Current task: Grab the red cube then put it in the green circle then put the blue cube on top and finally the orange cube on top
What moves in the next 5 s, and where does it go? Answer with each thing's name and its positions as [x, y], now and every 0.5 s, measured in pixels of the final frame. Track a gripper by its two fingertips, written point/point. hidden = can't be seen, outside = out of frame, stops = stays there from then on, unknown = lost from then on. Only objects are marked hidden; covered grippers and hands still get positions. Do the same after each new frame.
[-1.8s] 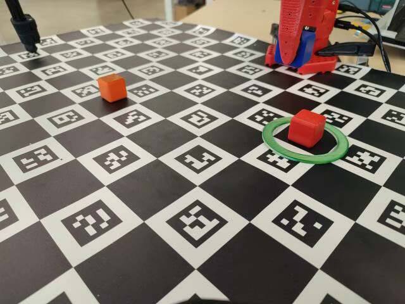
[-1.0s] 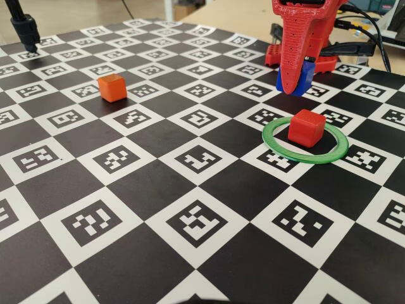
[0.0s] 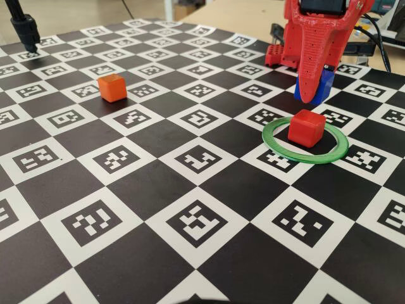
blue cube: [315, 86] [324, 91] [338, 103] [336, 105] [330, 105] [319, 106] [314, 98] [311, 95] [310, 95] [313, 96] [315, 98]
red gripper: [306, 103]/[321, 93] [316, 108]/[330, 98] [332, 120]/[344, 109] [329, 122]/[342, 111] [322, 122]/[336, 111] [310, 123]/[325, 111] [304, 114]/[320, 104] [301, 111]/[317, 101] [301, 111]/[316, 101] [305, 113]/[320, 103] [306, 115]/[321, 105]

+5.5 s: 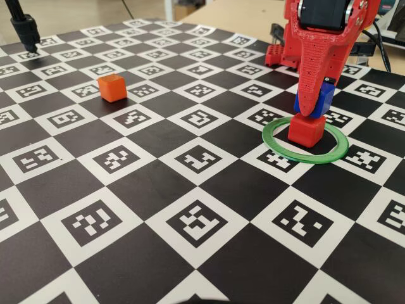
red gripper: [306, 116]/[320, 106] [306, 118]/[320, 108] [305, 120]/[320, 109] [305, 122]/[320, 111] [306, 123]/[321, 112] [296, 126]/[320, 111] [290, 124]/[318, 106] [280, 85]/[311, 72] [250, 38]/[284, 34] [207, 18]/[244, 16] [141, 21]/[191, 15]

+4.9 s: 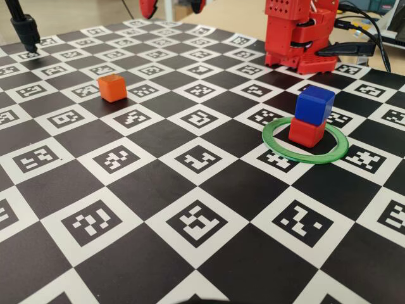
red gripper: [147, 18]/[197, 13] [114, 30]/[166, 23] [90, 48]/[144, 38] [77, 71]/[131, 59] [74, 88]/[127, 75] [74, 96]/[128, 82] [73, 101]/[129, 88] [75, 103]/[132, 90] [87, 101]/[130, 90] [100, 100]/[129, 91] outside

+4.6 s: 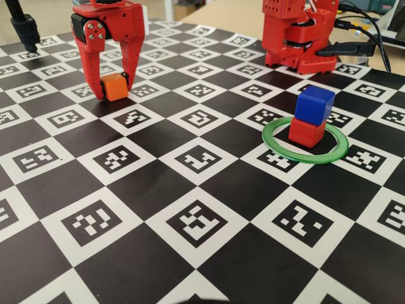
orange cube: [115, 87] hidden hidden hidden hidden hidden [334, 41] [333, 54] [329, 67] [326, 72] [325, 74]
red gripper: [101, 99]/[128, 91] outside outside outside outside outside [314, 61]/[339, 51] [313, 73]/[337, 62] [310, 85]/[333, 73] [308, 90]/[331, 78] [308, 93]/[330, 80]

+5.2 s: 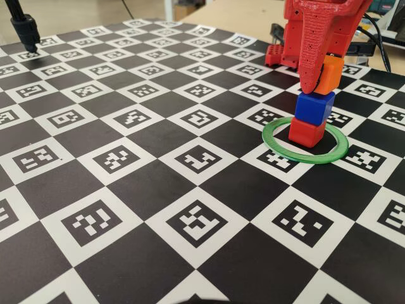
red gripper: [308, 94]/[330, 81] [309, 94]/[329, 82] [310, 99]/[328, 85] [311, 99]/[328, 86] [301, 108]/[326, 87] [301, 96]/[324, 77] [309, 45]/[330, 35] outside outside [203, 33]/[202, 30] [220, 65]/[218, 63]

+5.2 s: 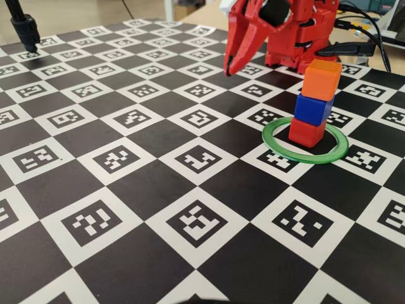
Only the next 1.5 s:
red gripper: [229, 76]/[226, 73] [234, 78]/[231, 76] [240, 80]/[236, 78] [244, 81]/[240, 80]

